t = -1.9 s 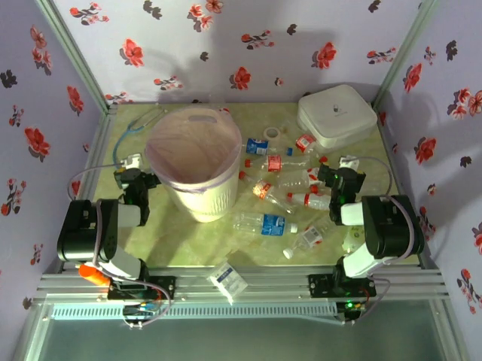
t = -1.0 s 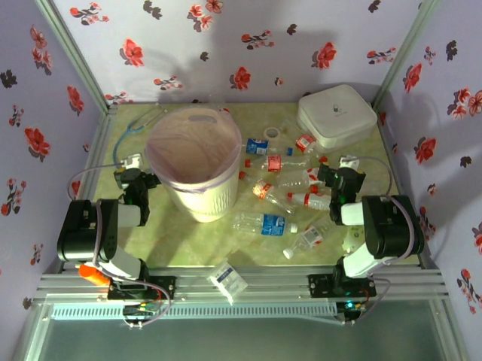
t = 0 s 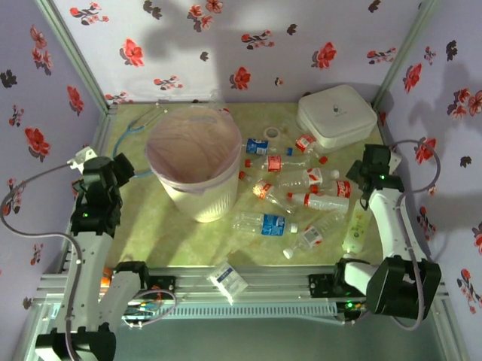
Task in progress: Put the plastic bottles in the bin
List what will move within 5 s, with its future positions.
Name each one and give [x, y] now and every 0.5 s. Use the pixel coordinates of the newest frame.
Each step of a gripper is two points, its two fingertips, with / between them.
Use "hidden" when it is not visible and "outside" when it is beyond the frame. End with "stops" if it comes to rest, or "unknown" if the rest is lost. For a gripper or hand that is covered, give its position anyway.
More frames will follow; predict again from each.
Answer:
pale green bottle: [357, 228] [354, 228] [350, 220] [336, 181] [284, 123] [270, 123] [257, 123] [245, 119] [209, 127] hidden hidden
robot's left gripper: [88, 177]/[116, 159] [99, 157]/[127, 141] [105, 153]/[132, 137] [134, 122]/[158, 115] [237, 135]/[259, 141] [249, 129]/[268, 134] [250, 118]/[265, 120] [245, 112]/[256, 114] [200, 103]/[213, 106] [196, 148]/[206, 154] [203, 163]/[211, 169]
robot's right gripper: [361, 173]/[386, 188] [351, 204]/[368, 217] [352, 203]/[366, 214] [349, 152]/[360, 163] [287, 96]/[294, 104] [262, 93]/[266, 102] [255, 96]/[258, 104] [271, 79]/[279, 95] [324, 112]/[339, 130] [332, 153]/[355, 171] [331, 158]/[355, 175]

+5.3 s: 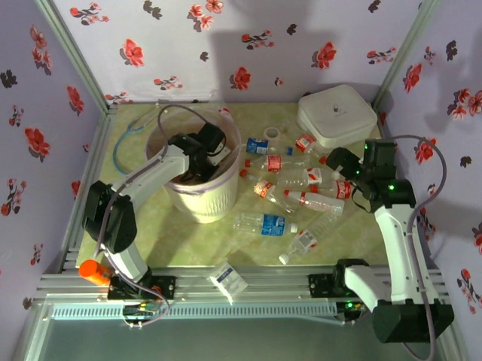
clear bottle with white cap: [310, 238] [310, 238] [310, 238] [309, 237] [310, 236] [312, 212] [288, 153] [271, 142] [269, 140] [263, 134] [214, 116]
robot's left gripper: [206, 173]/[214, 179] [202, 178]/[216, 188] [197, 145]/[216, 157] [190, 127]/[213, 142] [193, 132]/[216, 148] [201, 129]/[226, 145] [235, 126]/[261, 144] [262, 130]/[285, 147] [266, 133]/[282, 144] [259, 128]/[274, 137] [208, 107]/[223, 113]
robot's right gripper: [335, 158]/[358, 175] [337, 170]/[360, 189] [319, 214]/[338, 234] [315, 213]/[331, 233] [320, 213]/[331, 227] [327, 190]/[336, 201] [309, 126]/[313, 135] [284, 113]/[287, 119] [283, 112]/[288, 120] [309, 116]/[319, 130] [311, 143]/[325, 159]

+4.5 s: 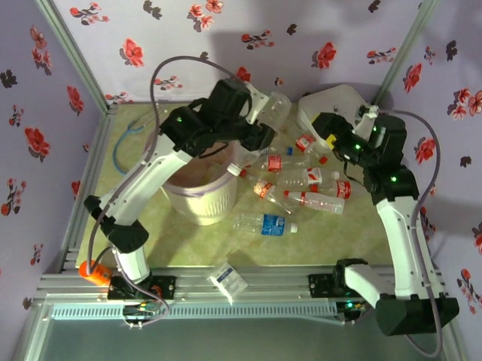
clear bottle with white cap: [261, 132] [211, 115] [198, 154] [200, 162] hidden hidden hidden hidden hidden hidden hidden
white bin with pink liner: [195, 168] [195, 168] [195, 168] [195, 168] [197, 165] [200, 161] stops
robot's left gripper: [256, 124]/[270, 133] [204, 108]/[219, 115] [197, 145]/[209, 152] [193, 157]/[204, 163] [200, 171]/[209, 178] [204, 168]/[218, 178] [200, 155]/[220, 170] [192, 137]/[216, 155] [187, 135]/[212, 155] [184, 130]/[210, 150] [188, 127]/[214, 148]
robot's right gripper: [313, 119]/[324, 134] [311, 144]/[325, 160] [312, 154]/[326, 171] [312, 158]/[325, 175] [320, 163]/[335, 183] [329, 168]/[344, 189] [338, 183]/[352, 207] [336, 199]/[337, 223] [335, 191]/[334, 214] [337, 187]/[336, 204] [340, 188]/[339, 204]

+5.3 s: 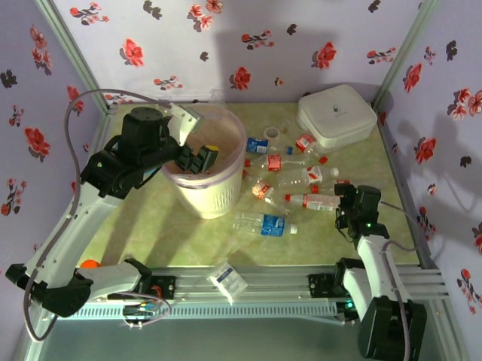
whitish bottle with red cap: [317, 202] [316, 202] [319, 194] [322, 183] [301, 158] [276, 156] [266, 151] [259, 143] [252, 135] [239, 138] [225, 144]
robot's left gripper: [190, 128]/[216, 148] [191, 130]/[216, 150] [192, 131]/[218, 151] [197, 129]/[222, 149] [243, 127]/[264, 153] [263, 136]/[281, 162] [268, 139]/[282, 158] [269, 140]/[279, 152] [257, 131]/[266, 140] [221, 103]/[233, 110] [201, 131]/[212, 136]
robot's right gripper: [337, 189]/[338, 211] [334, 193]/[335, 216] [334, 197]/[334, 213] [345, 180]/[347, 192] [324, 140]/[329, 149] [289, 134]/[294, 139] [280, 129]/[284, 133] [278, 127]/[283, 132] [297, 126]/[308, 135] [301, 139]/[313, 151] [311, 146]/[325, 162]

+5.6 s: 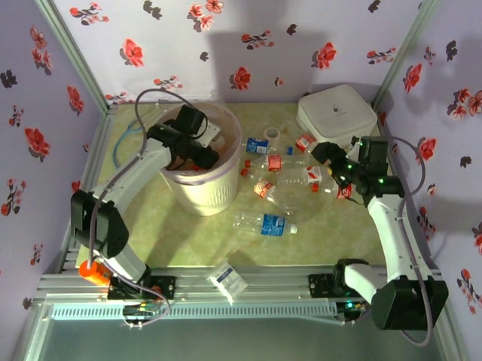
cola bottle with red label: [346, 190] [346, 190] [346, 190] [346, 190] [348, 190] [349, 192] [350, 192] [350, 190] [329, 177] [306, 164] [290, 158]
robot's left gripper: [204, 155]/[213, 160] [208, 159]/[221, 167] [203, 148]/[222, 159] [192, 132]/[216, 148] [184, 122]/[211, 140] [181, 122]/[210, 140] [180, 124]/[208, 143] [187, 128]/[214, 147] [198, 129]/[225, 150] [234, 126]/[257, 150] [257, 133]/[278, 155]
robot's right gripper: [315, 152]/[329, 169] [321, 155]/[334, 173] [330, 161]/[344, 183] [363, 177]/[371, 204] [368, 184]/[372, 210] [369, 181]/[372, 204] [371, 184]/[373, 201] [375, 182]/[377, 195] [366, 175]/[369, 188] [328, 141]/[333, 149] [289, 131]/[292, 136]

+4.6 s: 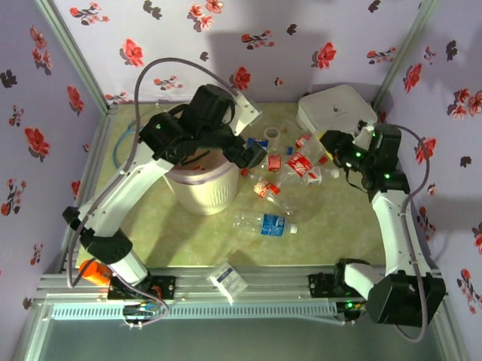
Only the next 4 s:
cola bottle with red label: [301, 161] [287, 157] [272, 153] [269, 151] [260, 134] [235, 133] [204, 148] [202, 158] [206, 157]
robot's left gripper: [240, 128]/[263, 151] [260, 136]/[281, 158] [266, 141]/[280, 156] [269, 142]/[280, 153] [268, 134]/[279, 145] [194, 102]/[209, 109] [197, 137]/[210, 143] [199, 155]/[210, 161] [204, 154]/[216, 161]
robot's right gripper: [319, 137]/[323, 145] [284, 130]/[287, 134] [281, 124]/[284, 128] [282, 121]/[289, 128] [312, 132]/[327, 142] [308, 144]/[323, 157] [308, 147]/[325, 161] [308, 151]/[325, 166] [312, 157]/[329, 174]

